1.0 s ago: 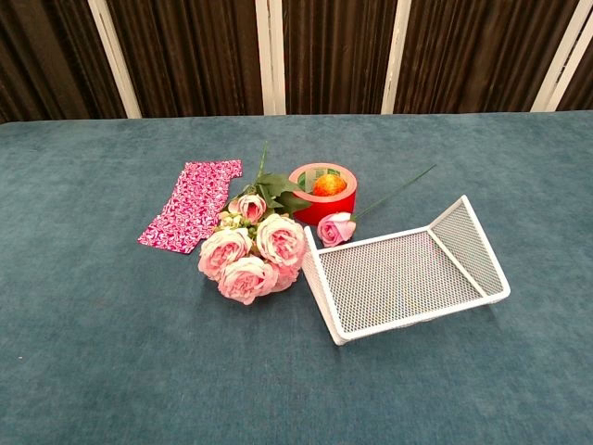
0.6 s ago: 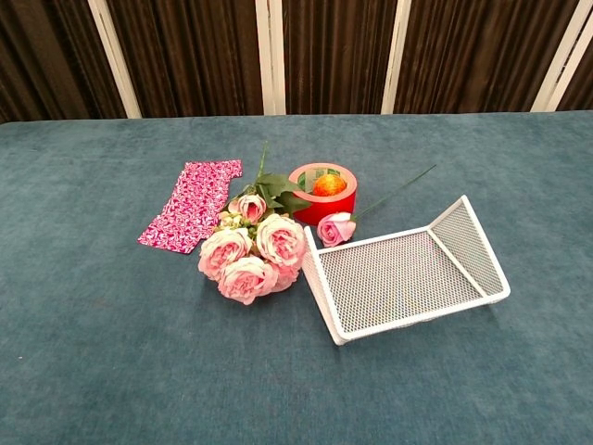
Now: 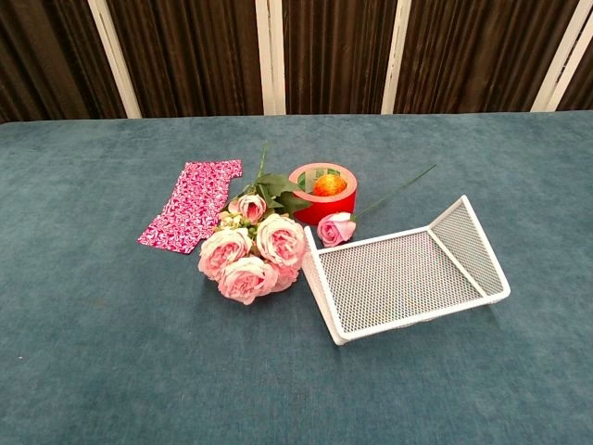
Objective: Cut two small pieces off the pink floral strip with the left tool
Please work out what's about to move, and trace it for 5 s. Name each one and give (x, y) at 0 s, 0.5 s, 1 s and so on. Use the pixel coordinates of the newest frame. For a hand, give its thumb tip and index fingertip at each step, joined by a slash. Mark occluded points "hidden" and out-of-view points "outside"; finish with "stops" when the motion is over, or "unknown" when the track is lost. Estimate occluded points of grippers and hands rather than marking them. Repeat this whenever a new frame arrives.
wide pink patterned piece: (172, 234) (172, 234) (172, 234) (172, 234) (172, 234) (169, 236) (159, 247) (155, 263) (149, 286) (136, 307) (129, 315)
left robot hand: outside (0, 167)/(12, 125) (48, 217)/(117, 189) (110, 245)/(161, 221) (132, 249)/(176, 227) (126, 260)/(171, 238) (109, 278)/(160, 250) (96, 296)/(154, 265) (80, 321)/(148, 287) (75, 314)/(149, 284) (99, 261)/(161, 235)

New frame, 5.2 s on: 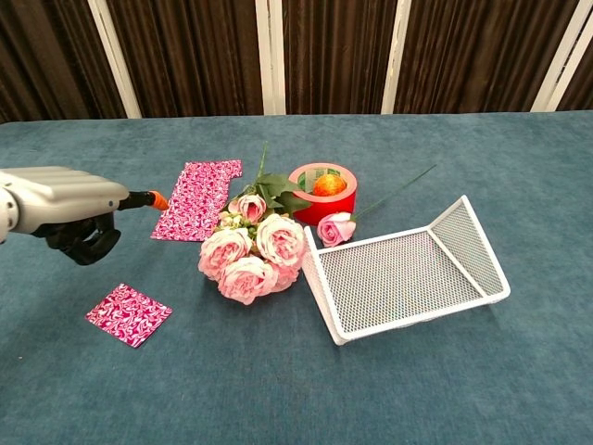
narrow pink patterned piece: (184, 230) (184, 230) (182, 229) (169, 228) (139, 231) (106, 233) (75, 236) (57, 238) stops
left robot hand: (115, 234)/(168, 208) (147, 234)/(190, 212) (152, 246)/(193, 223) (137, 252)/(180, 225) (107, 253)/(152, 227) (72, 255)/(119, 229) (39, 253)/(87, 227) (38, 235)/(90, 210) (61, 215)/(117, 189) outside outside

